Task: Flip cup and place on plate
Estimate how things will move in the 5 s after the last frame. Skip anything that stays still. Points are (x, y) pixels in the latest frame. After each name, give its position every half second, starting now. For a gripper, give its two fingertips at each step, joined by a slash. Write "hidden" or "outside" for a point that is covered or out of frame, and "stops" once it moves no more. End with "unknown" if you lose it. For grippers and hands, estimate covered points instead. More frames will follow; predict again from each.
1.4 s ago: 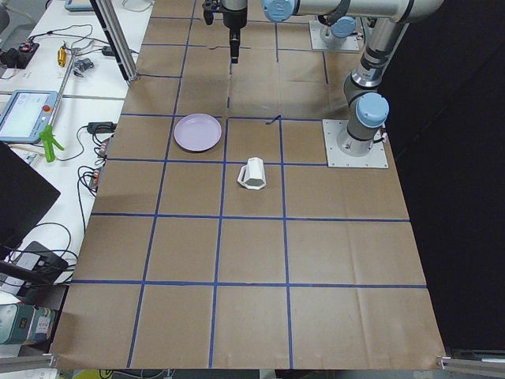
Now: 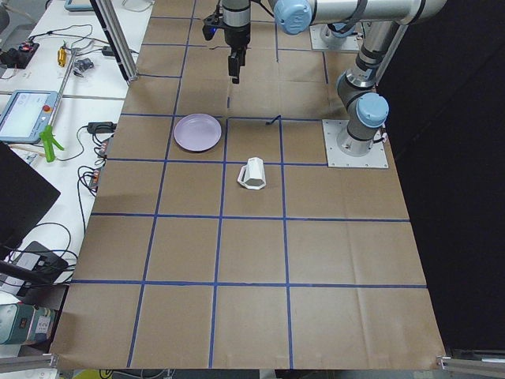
white faceted cup: (252, 174) (252, 174) (252, 174) hidden hidden (252, 174) (252, 174) (250, 169) (234, 142) (218, 114) (208, 108)
black robot gripper: (235, 84)/(236, 77) (243, 127)/(244, 121) (250, 170)/(251, 164) (251, 178)/(252, 177) (251, 177)/(251, 182) (252, 174)/(252, 184) (252, 175)/(252, 181) (249, 171)/(249, 173) (234, 141)/(234, 142) (218, 112)/(219, 111) (209, 105)/(210, 102)

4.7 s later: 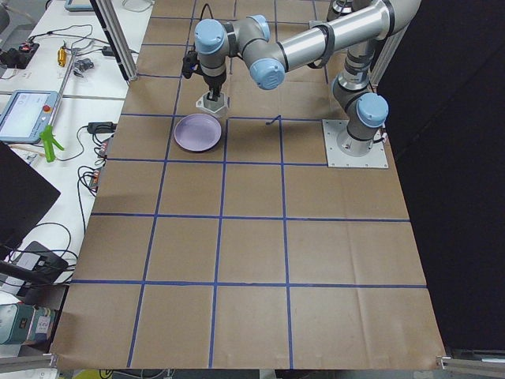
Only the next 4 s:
white faceted cup: (212, 104) (206, 110) (200, 116) (198, 122) (200, 126) stops
black robot gripper: (212, 102)/(213, 99) (207, 106)/(208, 104) (202, 111)/(203, 108) (200, 115)/(201, 112) (201, 119)/(202, 115) (203, 111)/(203, 106) (208, 97)/(209, 90) (224, 77)/(225, 72) (239, 60)/(239, 55)

